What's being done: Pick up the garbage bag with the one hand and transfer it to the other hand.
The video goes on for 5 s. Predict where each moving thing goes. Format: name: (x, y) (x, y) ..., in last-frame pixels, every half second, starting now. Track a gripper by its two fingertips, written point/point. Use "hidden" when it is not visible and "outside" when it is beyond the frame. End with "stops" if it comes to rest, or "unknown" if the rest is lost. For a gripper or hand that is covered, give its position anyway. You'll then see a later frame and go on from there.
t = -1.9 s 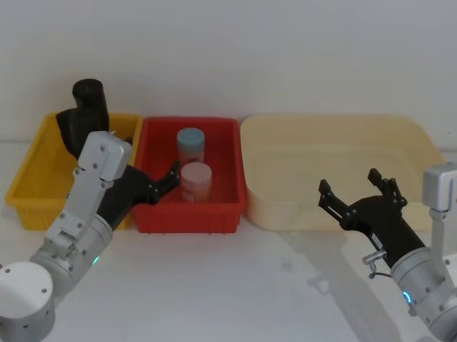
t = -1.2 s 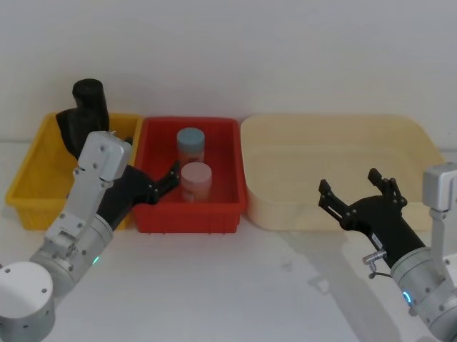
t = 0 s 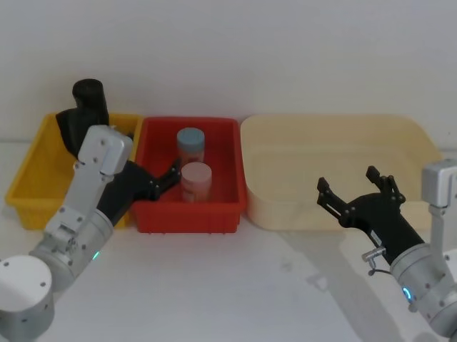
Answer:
robot's left gripper: (135, 135)/(180, 160) (109, 101)/(158, 125) (31, 90)/(84, 111) outside/(48, 117) (32, 106)/(77, 123) (53, 109)/(94, 126) (66, 108)/(105, 126) (70, 109)/(109, 126) stops
robot's right gripper: (321, 182)/(367, 170) (302, 160)/(346, 145) (260, 135)/(300, 118) (234, 128)/(271, 110) (232, 129)/(269, 111) (237, 133)/(274, 115) (243, 135)/(280, 117) (237, 140)/(273, 120) (206, 157)/(239, 135) (184, 176)/(214, 151) (183, 180)/(211, 153)

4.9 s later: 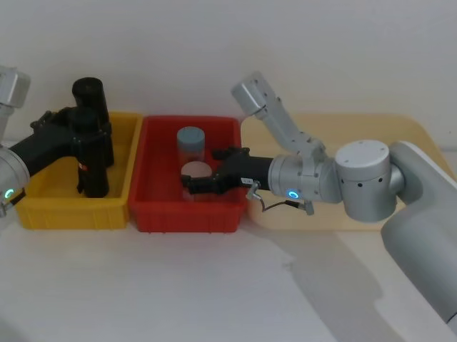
black garbage bag roll: (89, 152) (89, 152) (89, 152) (89, 152) (89, 152) (89, 152) (89, 152) (89, 133) (108, 78) (162, 35) (232, 38)
jar with pink lid: (196, 182) (196, 182) (196, 182) (196, 182) (197, 182) (197, 182) (197, 182) (197, 169) (213, 130) (264, 109) (331, 137)
robot's left gripper: (72, 109)/(110, 126) (72, 109)/(110, 126) (72, 109)/(110, 126) (72, 109)/(110, 126) (72, 109)/(110, 126) (78, 111)/(106, 123) (81, 113)/(102, 121) (80, 99)/(101, 108) (88, 28)/(112, 38) outside outside
robot's right gripper: (182, 180)/(211, 153) (181, 183)/(209, 155) (180, 184)/(208, 157) (182, 183)/(206, 160) (185, 180)/(203, 163) (185, 180)/(203, 163) (185, 180)/(203, 163) (184, 172)/(202, 154) (195, 117)/(216, 99) (252, 79)/(276, 62) (340, 82)/(368, 67)

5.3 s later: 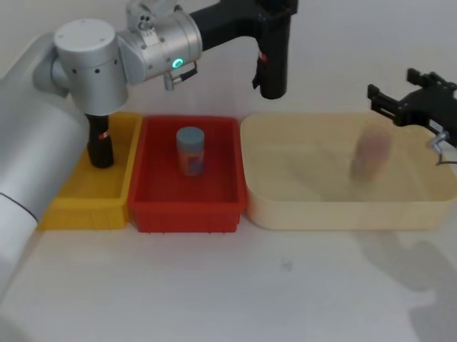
black garbage bag roll: (274, 39) (290, 47) (294, 49) (296, 50) (296, 50) (296, 50) (293, 50) (287, 51) (283, 56) (290, 94) (325, 181)
jar with pink lid: (371, 153) (384, 173) (376, 173) (382, 173) stops
robot's left gripper: outside/(298, 3) outside/(316, 11) outside/(320, 13) (302, 0)/(322, 14) (302, 0)/(323, 14) (302, 0)/(322, 14) (302, 0)/(322, 14) (302, 0)/(322, 14) (302, 0)/(322, 14) outside/(328, 18) outside/(331, 20)
robot's right gripper: (370, 89)/(407, 73) (385, 95)/(433, 76) (364, 91)/(409, 68) (310, 72)/(350, 46) (284, 56)/(323, 31) (273, 57)/(310, 33) (264, 60)/(300, 36) (266, 56)/(289, 41) (266, 56)/(288, 41) (265, 56)/(288, 41) (292, 52)/(316, 39)

